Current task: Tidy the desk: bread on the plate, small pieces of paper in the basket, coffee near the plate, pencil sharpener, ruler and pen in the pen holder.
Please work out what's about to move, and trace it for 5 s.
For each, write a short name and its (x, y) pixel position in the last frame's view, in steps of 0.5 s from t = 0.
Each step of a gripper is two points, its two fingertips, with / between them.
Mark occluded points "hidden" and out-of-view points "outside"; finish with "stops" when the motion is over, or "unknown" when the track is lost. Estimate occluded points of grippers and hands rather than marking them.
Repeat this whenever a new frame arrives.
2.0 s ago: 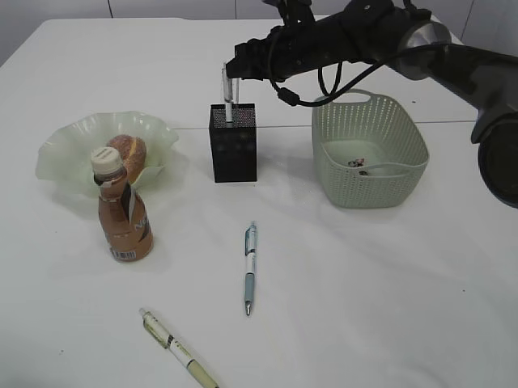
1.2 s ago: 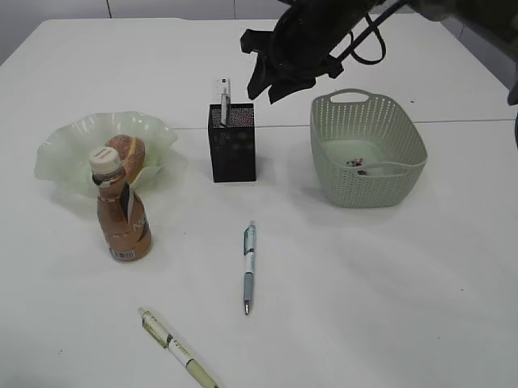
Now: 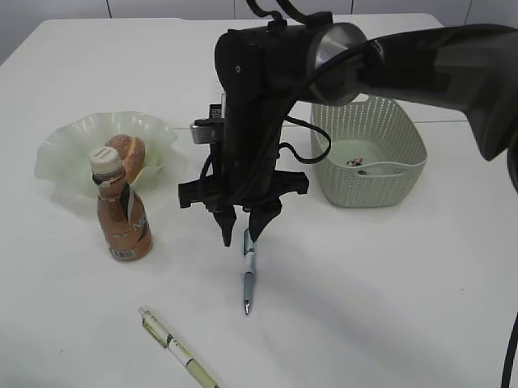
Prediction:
blue pen: (250, 268) (250, 268) (250, 268) (250, 268) (250, 268) (250, 268) (250, 268) (250, 268) (252, 268) (263, 268) (259, 263)
robot's right gripper: (224, 241)/(246, 237) (230, 245)/(257, 242) (242, 244)/(268, 242) (238, 252)/(265, 250) (235, 250)/(261, 249) (238, 251)/(264, 250) (239, 250)/(264, 249) (242, 249)/(267, 247) (241, 252)/(266, 250) (254, 253)/(264, 252) (255, 258)/(260, 257)

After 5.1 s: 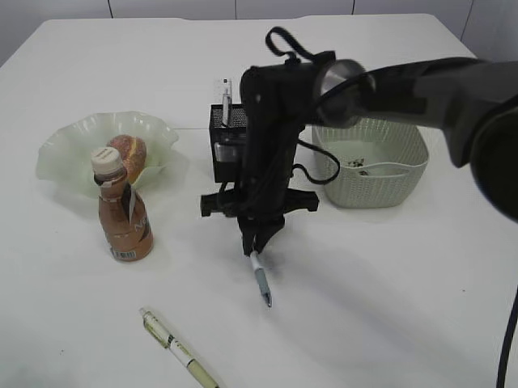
blue pen: (257, 262) (268, 169) (246, 92) (242, 51) (247, 68) (247, 69) (249, 60) (239, 89) (238, 121) stops
robot's right gripper: (250, 251)/(255, 250) (256, 152)/(259, 153) (232, 51)/(234, 53) (243, 24)/(245, 25) (247, 57)/(249, 57) (247, 58)/(249, 58) (245, 32)/(249, 32) (230, 71)/(234, 71) (225, 72)/(243, 74) (234, 16)/(257, 24) (243, 97)/(271, 91)

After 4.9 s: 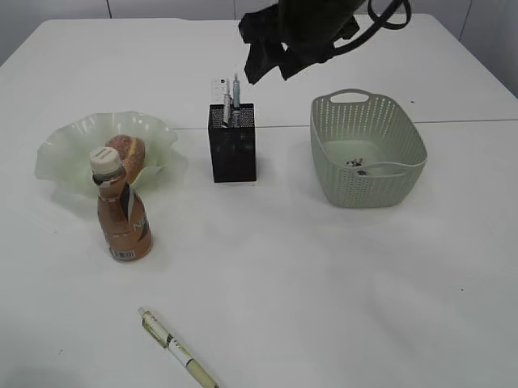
pale yellow-green pen: (181, 352) (181, 352) (181, 352) (181, 352) (181, 352) (181, 352) (181, 352) (181, 352) (163, 289) (205, 164) (257, 52)
robot's right gripper: (249, 76)/(276, 73) (207, 162)/(237, 149) (142, 297)/(176, 272) (160, 360)/(193, 332) (152, 360)/(186, 336) (151, 360)/(184, 338) (159, 362)/(184, 344) (171, 357)/(176, 353) (144, 296)/(149, 292) (194, 156)/(197, 156) (259, 23)/(261, 25)

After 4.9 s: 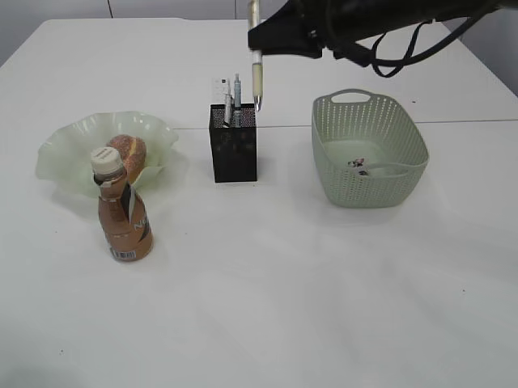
pale yellow-green pen: (256, 53) (264, 43) (260, 51) (249, 63) (245, 82) (235, 126) (230, 141) (228, 146) stops
robot's right gripper: (250, 43)/(252, 45) (263, 16)/(265, 17) (257, 53)/(259, 54) (244, 57)/(246, 56) (242, 70)/(244, 69) (237, 87)/(250, 84) (248, 80)/(265, 83) (308, 79)/(332, 81) (394, 123)/(423, 117) (488, 189)/outside outside

